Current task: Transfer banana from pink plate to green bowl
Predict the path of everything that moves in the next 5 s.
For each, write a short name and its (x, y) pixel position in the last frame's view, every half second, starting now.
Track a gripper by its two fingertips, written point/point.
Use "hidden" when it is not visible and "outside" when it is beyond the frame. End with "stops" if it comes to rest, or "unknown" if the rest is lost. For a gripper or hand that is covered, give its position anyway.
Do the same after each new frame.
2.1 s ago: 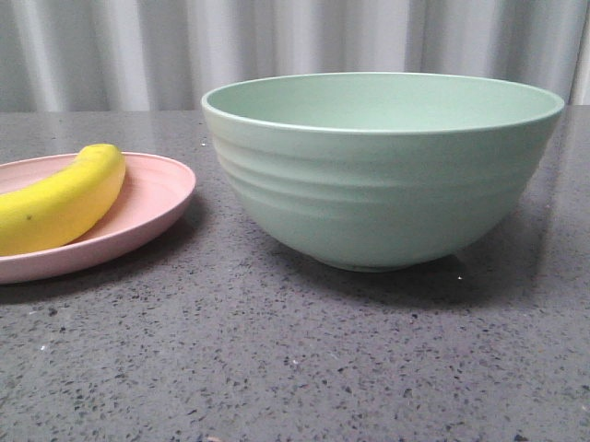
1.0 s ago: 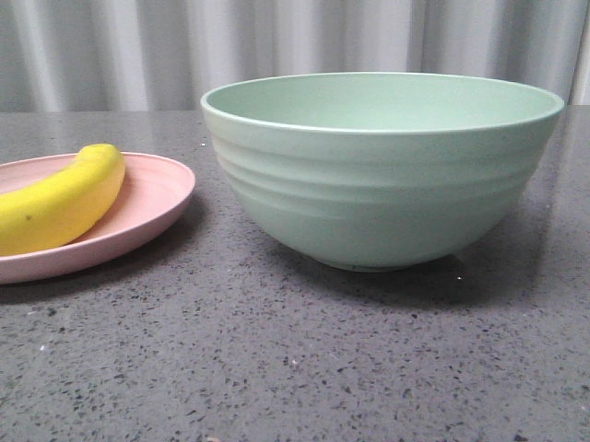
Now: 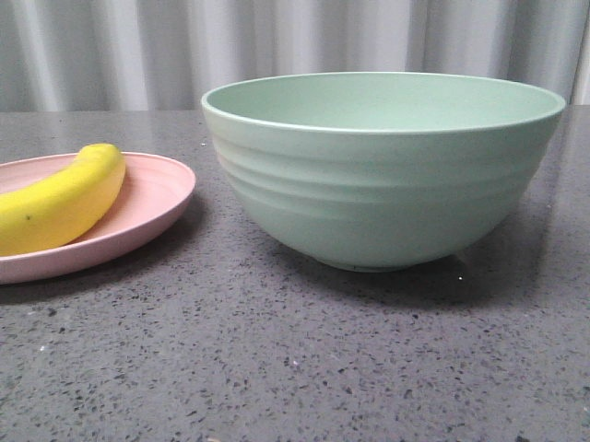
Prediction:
yellow banana: (44, 208) (44, 208) (44, 208) (44, 208) (44, 208) (44, 208) (44, 208) (44, 208) (44, 208) (44, 208) (45, 179)
left black gripper: outside outside outside outside outside outside outside outside (40, 178)/(11, 159) (72, 217)/(33, 191) (90, 202)/(45, 176)

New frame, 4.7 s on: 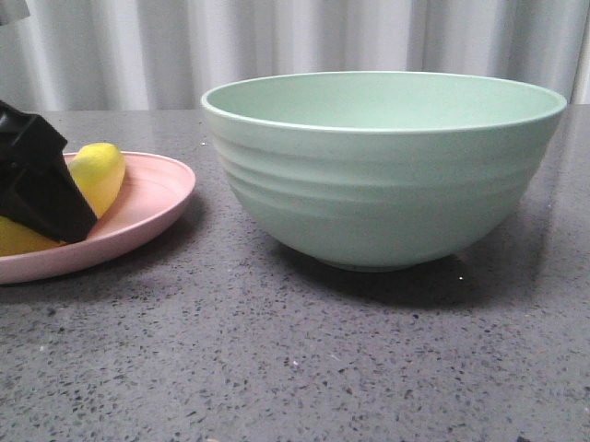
yellow banana: (44, 208) (46, 159) (63, 100) (132, 18) (163, 9) (179, 12) (218, 35) (305, 63) (391, 92) (428, 112) (431, 127)
left black gripper: (85, 232)/(41, 204) (94, 181)/(48, 157) (127, 119)/(77, 99) (242, 25)/(183, 11) (297, 6)/(235, 0) outside outside outside outside outside outside

